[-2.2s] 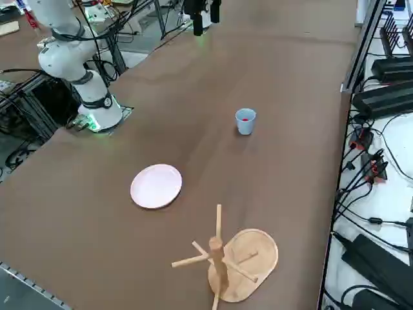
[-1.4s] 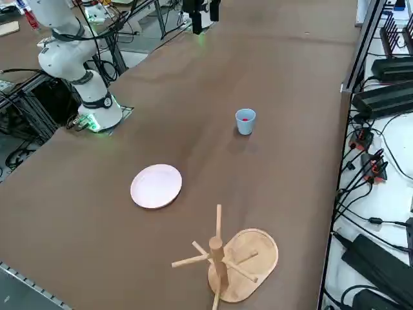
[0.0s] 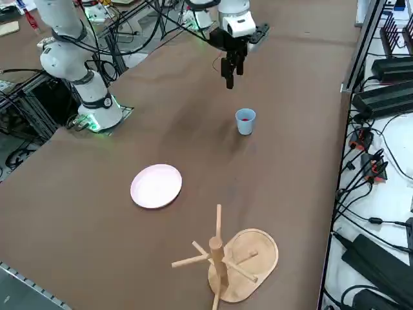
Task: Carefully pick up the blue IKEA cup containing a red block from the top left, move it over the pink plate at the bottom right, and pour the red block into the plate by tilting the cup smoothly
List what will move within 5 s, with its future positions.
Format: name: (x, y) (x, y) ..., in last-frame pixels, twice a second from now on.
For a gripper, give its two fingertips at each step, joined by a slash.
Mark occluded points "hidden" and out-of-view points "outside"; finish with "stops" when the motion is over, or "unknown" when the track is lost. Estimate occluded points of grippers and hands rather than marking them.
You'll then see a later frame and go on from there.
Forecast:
gripper: (230, 88)/(240, 74) (238, 94)/(248, 81) (240, 102)/(248, 89) (241, 107)/(249, 94) (242, 110)/(249, 98) (243, 113)/(250, 101) (243, 114)/(250, 102) (242, 115)/(249, 103) (243, 116)/(249, 107) (243, 117)/(248, 108) (243, 117)/(248, 110)

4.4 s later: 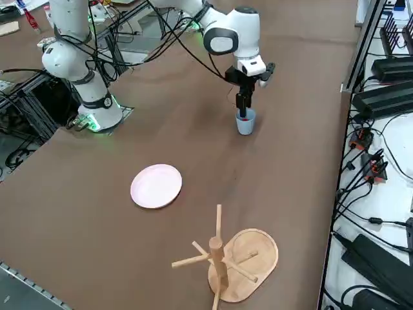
blue plastic cup: (245, 121) (244, 122) (244, 122) (243, 122) (240, 123) (234, 120) (224, 113) (214, 109) (200, 118) (186, 127) (174, 133)
red block: (245, 123) (244, 123) (244, 123) (243, 123) (240, 125) (234, 122) (226, 115) (216, 111) (201, 120) (186, 129) (176, 136)
gripper: (243, 117)/(248, 108) (243, 117)/(248, 110) (244, 116)/(247, 111) (246, 114)/(246, 114) (246, 114)/(246, 114) (239, 112)/(239, 112) (235, 97)/(235, 97) (218, 100)/(218, 99) (205, 102)/(205, 101) (191, 114)/(191, 114) (179, 125)/(180, 124)

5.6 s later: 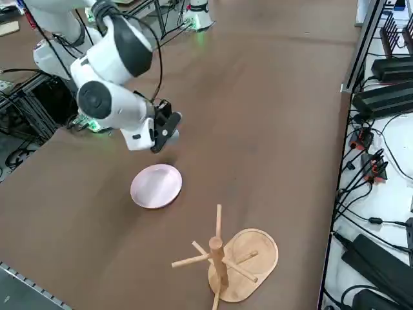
blue plastic cup: (168, 133) (161, 135) (158, 136) (156, 136) (155, 139) (154, 142) (153, 141) (151, 139) (150, 137) stops
red block: hidden hidden hidden (153, 139) (153, 142) (152, 145) hidden hidden (147, 145) (146, 161) (144, 184)
gripper: (168, 126)/(169, 125) (159, 127)/(159, 127) (154, 129)/(154, 128) (150, 129)/(150, 128) (149, 129)/(149, 129) (148, 136)/(148, 135) (148, 140)/(148, 140) (144, 136)/(144, 135) (143, 134)/(143, 134) stops

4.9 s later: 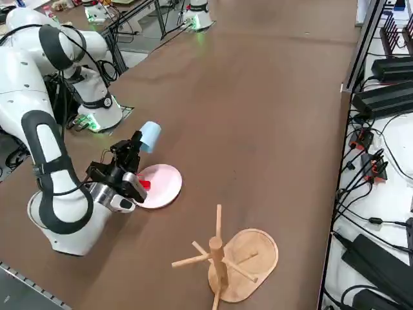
blue plastic cup: (148, 136) (149, 138) (163, 141) hidden hidden hidden (226, 116) (227, 117) stops
gripper: (141, 135)/(141, 134) (141, 136)/(141, 135) (156, 136)/(156, 135) (183, 127)/(183, 126) (212, 124)/(212, 124) (226, 119)/(226, 119) (233, 109)/(234, 109) (231, 112)/(232, 111) (233, 112)/(234, 112) (236, 114)/(236, 114) (236, 115)/(237, 115)

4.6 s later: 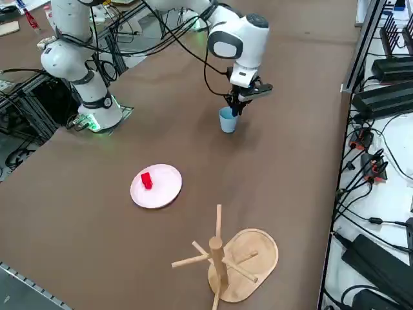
gripper: (236, 115)/(236, 115) (235, 116)/(239, 115) (233, 116)/(242, 114) (238, 108)/(248, 106) (244, 98)/(262, 92) (249, 100)/(266, 89) (246, 110)/(257, 96) (219, 81)/(234, 67) (207, 51)/(225, 38) (198, 36)/(217, 23) (190, 44)/(210, 30)

